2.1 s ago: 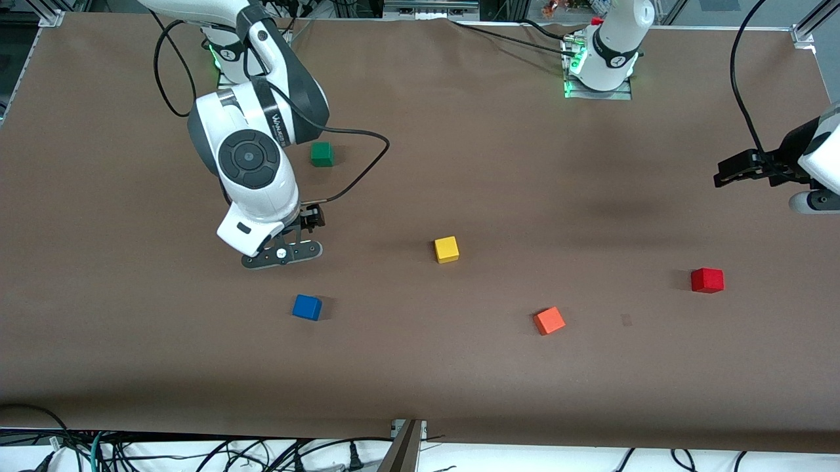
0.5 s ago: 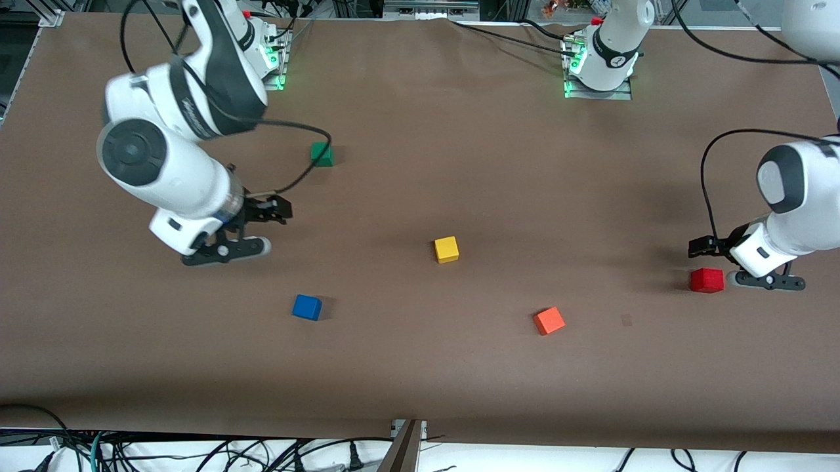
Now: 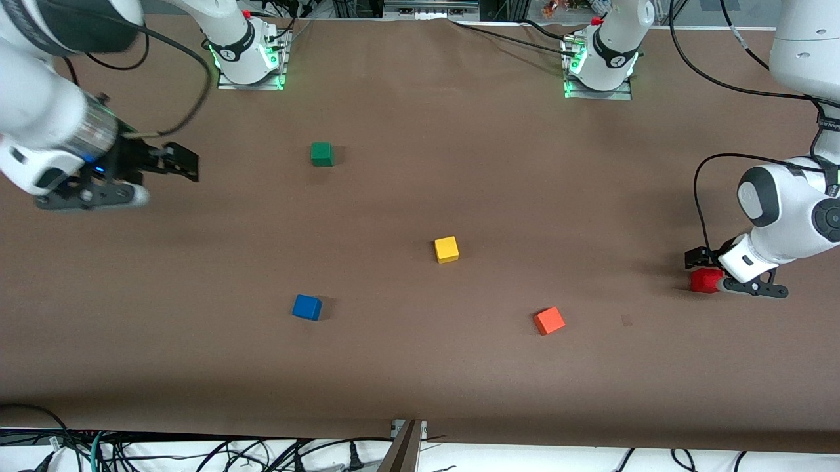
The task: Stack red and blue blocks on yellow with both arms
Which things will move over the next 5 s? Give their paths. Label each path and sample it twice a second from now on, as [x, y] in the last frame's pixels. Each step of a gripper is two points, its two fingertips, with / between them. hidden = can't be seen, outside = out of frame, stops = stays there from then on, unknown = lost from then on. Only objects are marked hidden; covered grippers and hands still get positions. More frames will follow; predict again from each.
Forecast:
red block: [707, 281] [707, 282] [707, 288] [700, 294] [605, 298] [496, 262] [480, 255] [465, 249] [449, 243] stops
blue block: [307, 307] [307, 307] [307, 307] [307, 307] [307, 307] [307, 307] [307, 307] [307, 307] [307, 307] [317, 291] [326, 275]
robot's left gripper: [690, 266]/[727, 272] [693, 273]/[731, 279] [698, 274]/[723, 277] [692, 289]/[714, 293] [594, 288]/[616, 290] [480, 252]/[501, 249] [434, 234]/[454, 230] stops
robot's right gripper: [142, 180]/[193, 176] [108, 162]/[159, 158] [111, 166]/[163, 161] [119, 170]/[170, 164] [150, 219]/[199, 212] [234, 291]/[277, 289] [266, 318]/[303, 319] [286, 321]/[321, 322] [291, 315]/[319, 317] [293, 303]/[314, 304] [324, 276]/[346, 277]

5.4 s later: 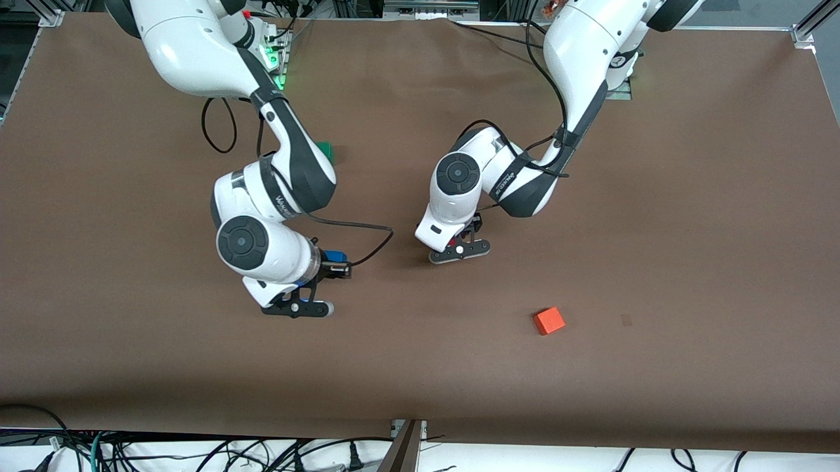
blue block: [333, 262] [365, 252] [396, 244] [421, 241] [445, 239] stops
robot's left gripper: [432, 240]/[460, 234] [476, 243]/[517, 233] [658, 242]/[710, 233] [698, 221]/[751, 216] [719, 220]/[771, 214] [716, 215]/[767, 210] stops
robot's right gripper: [318, 273]/[341, 274] [321, 270]/[344, 271] [389, 251]/[411, 255] [440, 242]/[461, 247] [440, 246]/[461, 251] [434, 244]/[456, 249] [433, 244]/[454, 249] [427, 242]/[460, 249] [391, 249]/[429, 260] [262, 239]/[305, 247] [188, 191]/[232, 195]

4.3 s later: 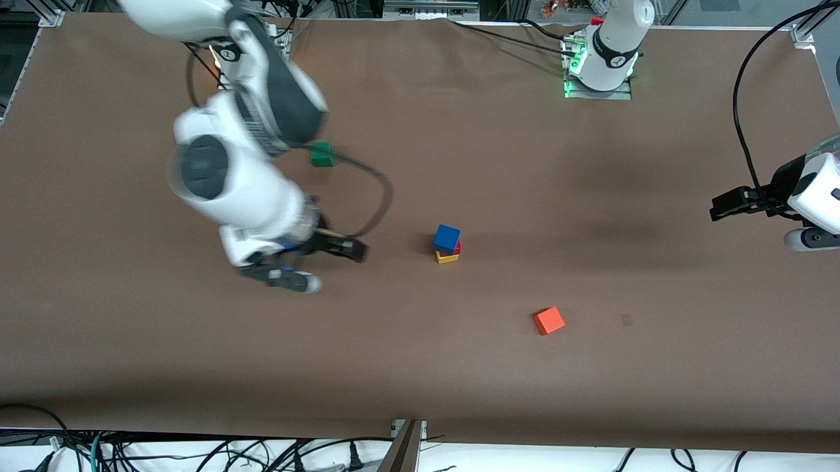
robot's right gripper: [317, 247]/[359, 257] [214, 212]/[258, 218] [167, 179]/[211, 181] [160, 182]/[205, 181] [156, 183]/[201, 182] [153, 185]/[198, 182] [152, 188]/[197, 183] [155, 190]/[199, 185] [155, 190]/[200, 186] [158, 192]/[203, 188] [162, 197]/[206, 192]

